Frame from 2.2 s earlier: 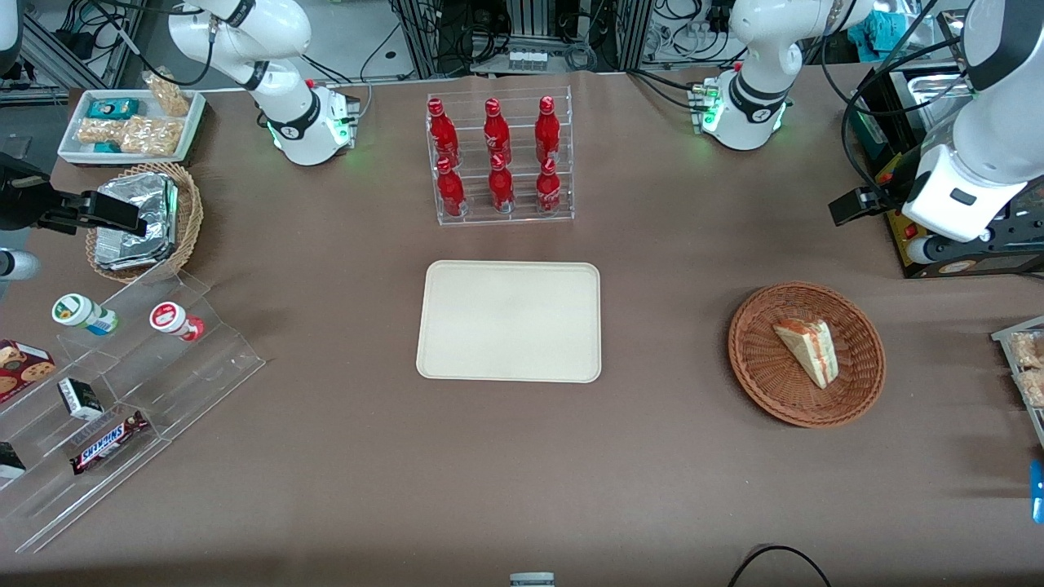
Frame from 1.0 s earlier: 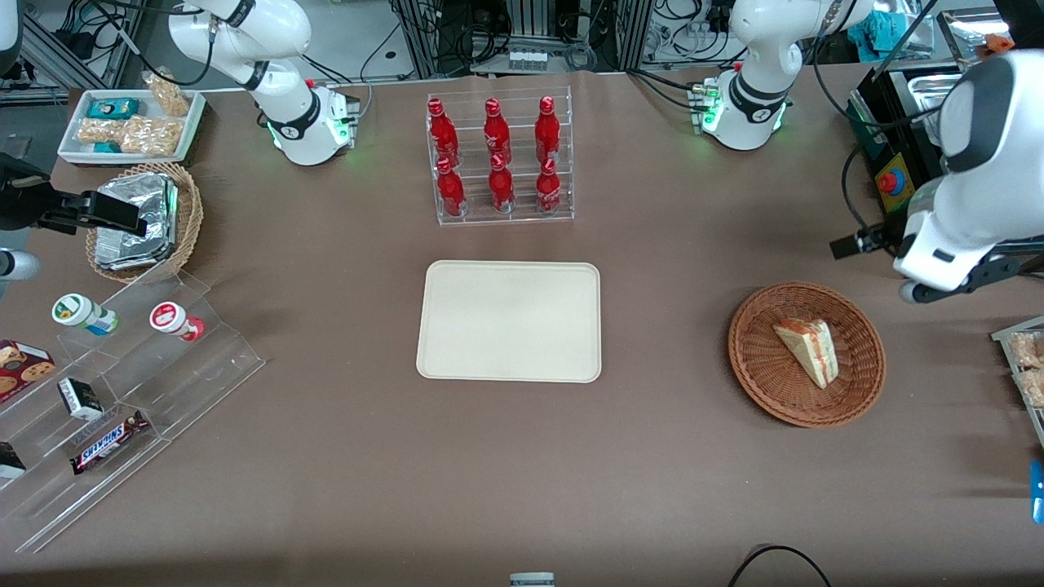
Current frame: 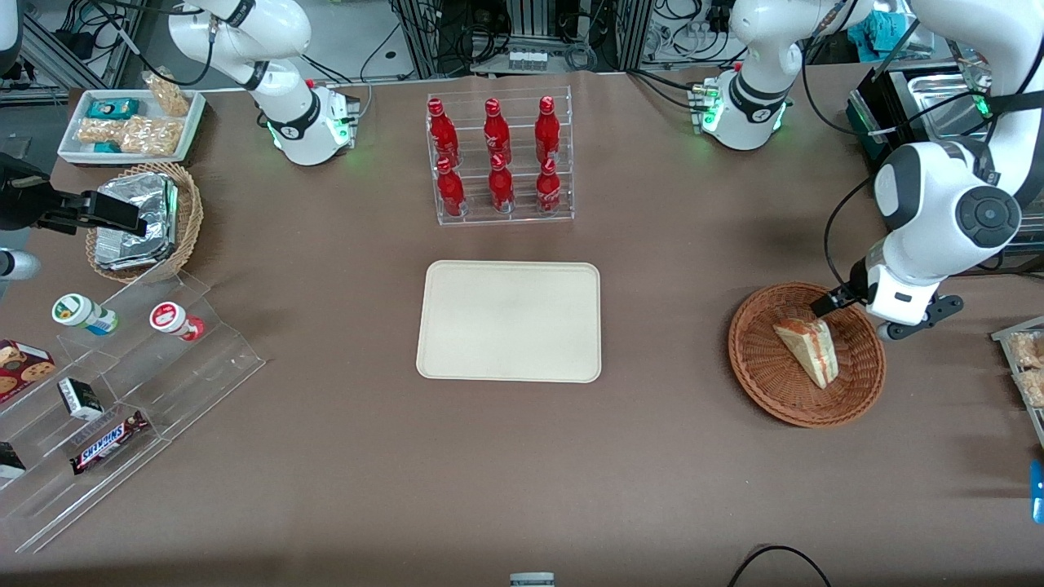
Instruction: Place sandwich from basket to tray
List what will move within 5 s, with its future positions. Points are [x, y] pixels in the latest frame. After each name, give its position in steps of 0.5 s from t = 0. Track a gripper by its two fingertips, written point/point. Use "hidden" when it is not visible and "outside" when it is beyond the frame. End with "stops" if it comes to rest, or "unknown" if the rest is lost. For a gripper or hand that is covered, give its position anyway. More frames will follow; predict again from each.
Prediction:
wedge sandwich: [809, 349] [809, 349] [809, 349] [809, 349] [809, 349] [809, 349] [808, 351] [809, 348] [756, 335] [703, 322] [650, 310]
gripper: [818, 311]/[859, 290] [805, 329]/[844, 310] [794, 331]/[834, 312] [789, 339]/[828, 321] [787, 344]/[825, 326] [795, 340]/[810, 333] [800, 341]/[807, 337] [804, 335]/[812, 332] [789, 304]/[797, 302] [728, 281]/[737, 281] [646, 272]/[655, 273]

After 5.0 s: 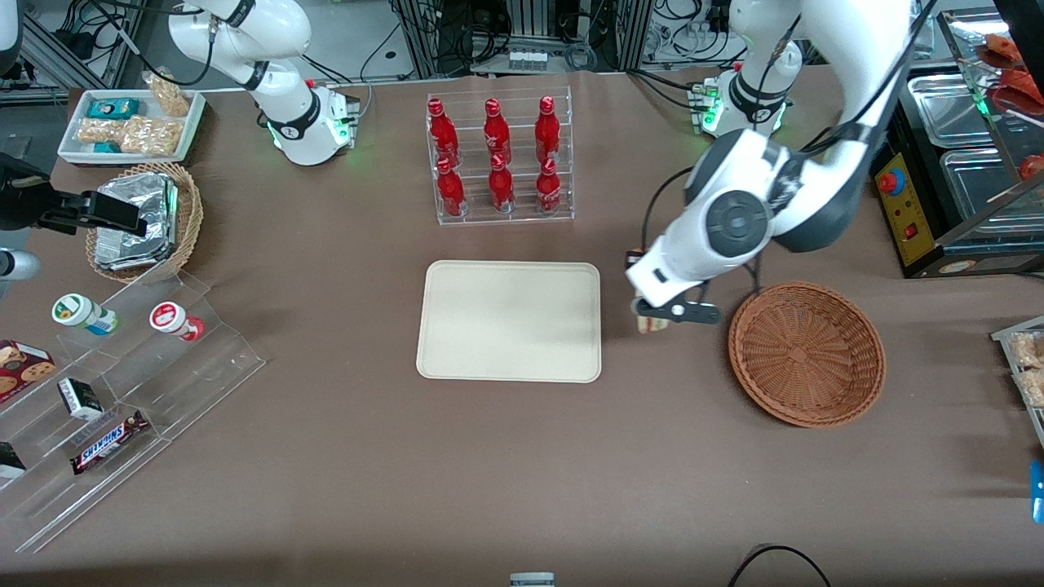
wedge sandwich: [652, 310] [615, 313] [577, 315] [539, 316] [516, 317] stops
gripper: [649, 273]/[658, 274] [607, 272]/[616, 273] [579, 283]/[588, 284] [539, 285]/[548, 287] [516, 290]/[526, 293] [510, 295]/[521, 297] [499, 294]/[532, 299] [495, 295]/[538, 302] [558, 306]/[609, 313] [752, 308]/[816, 299] [851, 250]/[918, 239]

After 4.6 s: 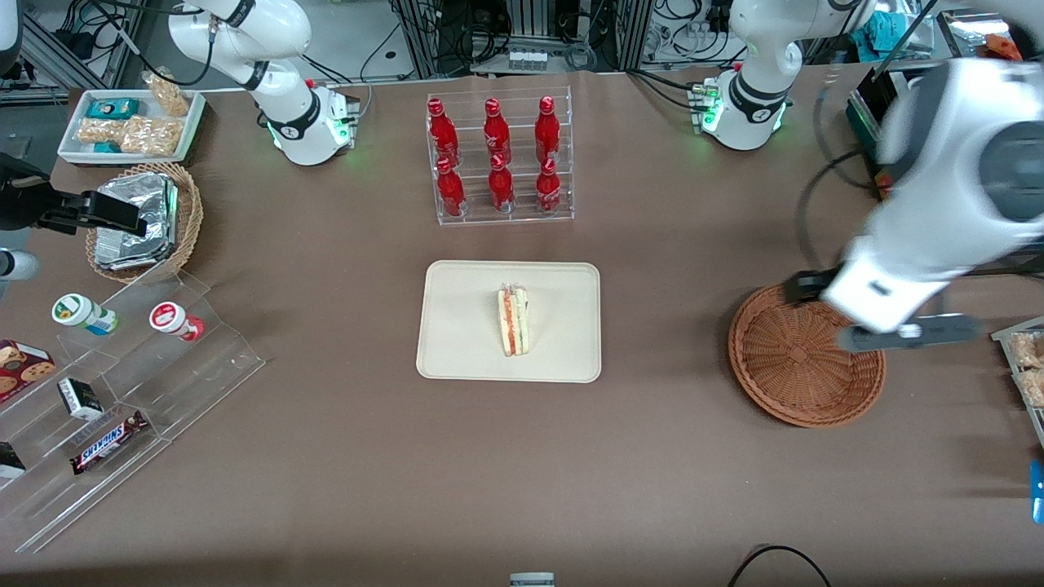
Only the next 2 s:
gripper: [798, 301]/[865, 293] [850, 236]/[918, 225] [850, 211]/[916, 197] [863, 219]/[927, 204] [858, 220]/[922, 205]

